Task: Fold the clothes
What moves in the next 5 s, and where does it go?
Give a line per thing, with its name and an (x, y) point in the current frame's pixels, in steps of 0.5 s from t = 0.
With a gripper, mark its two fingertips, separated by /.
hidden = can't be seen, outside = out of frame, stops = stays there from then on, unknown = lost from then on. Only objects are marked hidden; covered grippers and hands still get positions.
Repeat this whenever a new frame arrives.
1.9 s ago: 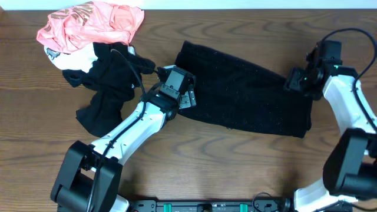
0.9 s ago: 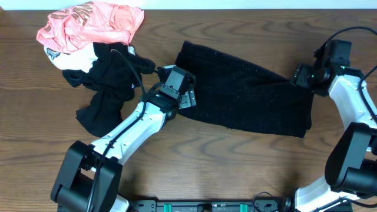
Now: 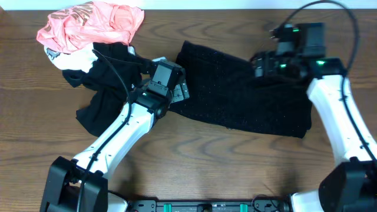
robot's left gripper: (157, 90)/(181, 84) (159, 92)/(180, 85) (172, 79)/(189, 69) (175, 80)/(190, 68) (181, 70)/(188, 64) (186, 58)/(187, 57) (187, 37)/(196, 27) (185, 53)/(204, 41) (171, 63)/(195, 60) (168, 72)/(192, 74) (167, 75)/(191, 78)
robot's right gripper: (250, 62)/(273, 60) (219, 83)/(238, 80) (257, 74)/(279, 77) (271, 75)/(292, 80) (271, 75)/(292, 81) (271, 77)/(292, 82) (271, 83)/(292, 89) (267, 76)/(293, 80) (254, 71)/(273, 76) (254, 75)/(272, 82) (278, 76)/(296, 85)

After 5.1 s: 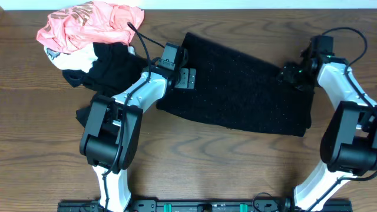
black buttoned skirt: (236, 90) (236, 90) (236, 90) (236, 90) (236, 90) (234, 89) (231, 87) (242, 84) (245, 78) (217, 71) (204, 73)
robot's left gripper: (167, 75)/(191, 78) (164, 82)/(188, 86) (158, 68)/(186, 71) (151, 70)/(181, 73) (147, 77)/(177, 80) stops
robot's right gripper: (279, 78)/(297, 88) (307, 66)/(330, 84) (312, 88)/(333, 106) (303, 102)/(321, 119) (298, 103)/(315, 120) (292, 97)/(304, 113) (290, 104)/(291, 105) (307, 88)/(308, 89) (305, 72)/(307, 73) (243, 54)/(245, 54) (243, 59)/(245, 60)

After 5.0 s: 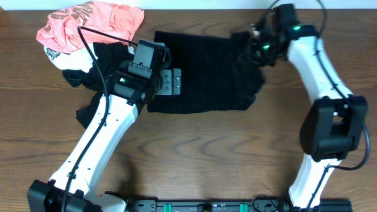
black buttoned skirt: (204, 73) (219, 80) (234, 86) (246, 91) (247, 91) (245, 91) (230, 90) (219, 88) (217, 90) (216, 90) (211, 92)
robot's left gripper: (146, 77)/(177, 79) (158, 70)/(184, 69) (184, 74)/(190, 73) (187, 84)/(188, 84) (197, 92)/(197, 93) (195, 96)/(195, 96) (195, 96)/(195, 96) (194, 96)/(195, 96) (187, 101)/(187, 101) (180, 84)/(181, 85) (159, 69)/(160, 69)
robot's right gripper: (243, 59)/(245, 60) (280, 67)/(282, 68) (297, 74)/(299, 75) (304, 73)/(306, 74) (304, 73)/(306, 74) (301, 72)/(302, 72) (255, 62)/(257, 62) (218, 62)/(219, 62) (216, 64)/(218, 64) (214, 64)/(216, 64) (186, 71)/(209, 66)

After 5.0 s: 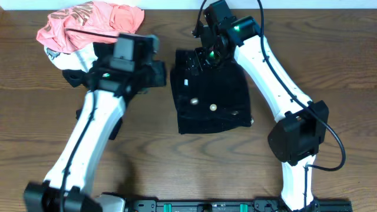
black buttoned skirt: (211, 92) (211, 92) (211, 92) (211, 92) (211, 92) (213, 88) (223, 76) (264, 65) (315, 70) (343, 78) (343, 78)
robot's left gripper: (162, 71)/(163, 71) (150, 70)/(152, 70) (153, 74)/(157, 74) (153, 74)/(157, 74) (153, 75)/(157, 74) (153, 75)/(157, 75) (153, 78)/(157, 77) (154, 79)/(158, 79) (154, 77)/(158, 77) (155, 78)/(159, 78) (157, 79)/(160, 79)
robot's right gripper: (187, 71)/(210, 66) (186, 71)/(212, 66) (227, 62)/(252, 64) (232, 79)/(253, 84) (228, 82)/(246, 88) (228, 83)/(230, 84) (240, 74)/(241, 74) (292, 73)/(292, 73) (343, 90)/(343, 91) (366, 104)/(366, 104) (363, 88)/(364, 114)

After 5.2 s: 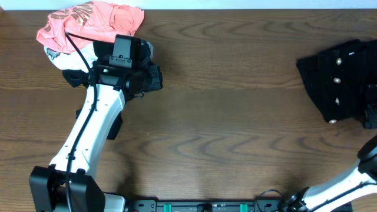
robot's right gripper: (362, 93)/(364, 120) outside (352, 60)/(352, 60) (340, 70)/(340, 70) (336, 69)/(336, 69) (338, 67)/(338, 67) (338, 68)/(338, 68) (332, 44)/(332, 44) (299, 64)/(299, 64) (305, 73)/(305, 73) (316, 75)/(316, 75)

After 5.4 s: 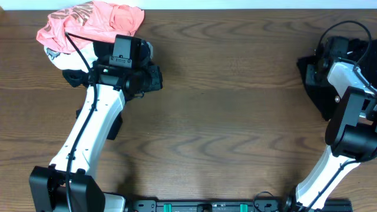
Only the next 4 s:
black buttoned skirt: (342, 77) (342, 72) (340, 69) stops
robot's left gripper: (157, 79)/(160, 79) (157, 76)/(161, 75) (157, 75)/(160, 75) (156, 75)/(159, 75) (141, 76)/(167, 73) stops
robot's right gripper: (319, 78)/(319, 78) (318, 66)/(318, 66) (313, 60)/(313, 60) (290, 60)/(315, 64) (314, 10)/(349, 15) (337, 41)/outside (335, 81)/outside (346, 106)/outside (314, 96)/(350, 101)

